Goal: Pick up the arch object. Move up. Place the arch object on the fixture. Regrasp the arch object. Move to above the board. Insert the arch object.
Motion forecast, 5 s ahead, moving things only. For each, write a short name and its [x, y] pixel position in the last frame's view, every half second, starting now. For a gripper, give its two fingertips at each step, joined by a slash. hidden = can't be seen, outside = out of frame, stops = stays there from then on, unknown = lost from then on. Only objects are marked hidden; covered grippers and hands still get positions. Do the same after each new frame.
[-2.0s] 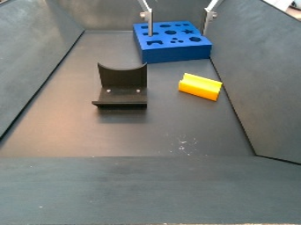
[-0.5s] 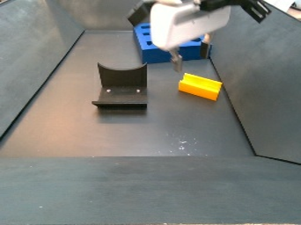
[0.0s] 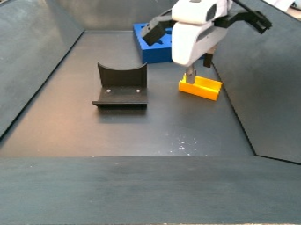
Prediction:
yellow arch block: [200, 86] [200, 86] [202, 86] [202, 86] [201, 85] [201, 82] [205, 68] [206, 55] [211, 39] [213, 23] [207, 17]
gripper: [191, 82]/[205, 67] [183, 89]/[196, 74] [192, 92]/[198, 82] [192, 90]/[197, 83] [192, 90]/[196, 83] [191, 86]/[196, 80] [194, 74]/[199, 67] [195, 61]/[200, 55] [199, 45]/[204, 39] [203, 27]/[208, 22] [191, 21]/[201, 17]

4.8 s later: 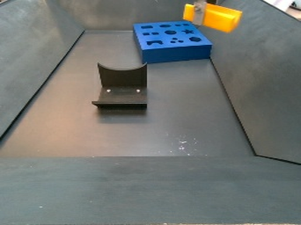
yellow arch block: [213, 16] [198, 17] [182, 17] [166, 20] [156, 22] [148, 22] [140, 22] [131, 22] [131, 33] [130, 44] [129, 57]
gripper: [198, 22]/[206, 17] [181, 19]/[193, 17] [165, 19]/[181, 18] [152, 20]/[169, 20] [145, 21]/[162, 22] [138, 21]/[156, 21] [130, 19]/[148, 20] [122, 19]/[140, 20] [118, 19]/[136, 20] [119, 27]/[136, 27] [121, 50]/[137, 50]

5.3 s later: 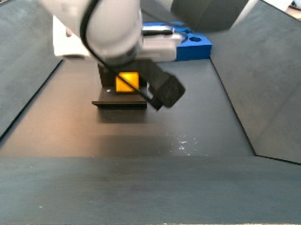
yellow arch block: [127, 71] [122, 81] stops
gripper: [119, 63]/[135, 63] [110, 74]/[137, 74] [104, 62]/[138, 62] [100, 41]/[137, 42] [97, 15]/[136, 14] [98, 7]/[137, 5] [98, 9]/[138, 5] [98, 10]/[138, 6] [98, 8]/[140, 6] [97, 5]/[140, 4] [99, 15]/[141, 12]

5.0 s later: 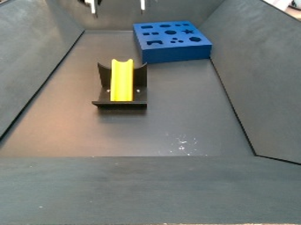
yellow arch block: [122, 81] [122, 81] [122, 81] [122, 81] [121, 72] [119, 58] [117, 39] [115, 16] [114, 3] hidden hidden
gripper: [99, 15]/[141, 12] [104, 40]/[142, 37] [106, 58]/[142, 55] [107, 72]/[142, 69] [115, 72]/[130, 71] [112, 55]/[128, 54] [109, 33]/[127, 31] [106, 9]/[126, 7] outside outside outside

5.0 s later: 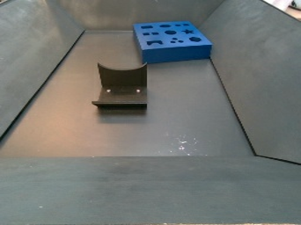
yellow arch block: hidden hidden hidden hidden hidden [159, 0] [157, 2] [156, 6] [155, 12] [155, 17] [154, 21]
gripper: outside outside outside outside outside outside outside outside [148, 8]/[161, 7] [146, 14]/[159, 12] [146, 19]/[158, 17]

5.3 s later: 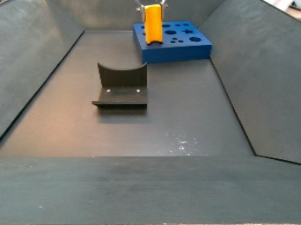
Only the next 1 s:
yellow arch block: [153, 24] [154, 27] [154, 36]
gripper: [146, 20]/[158, 18] [147, 23]/[159, 21] [148, 32]/[159, 31]

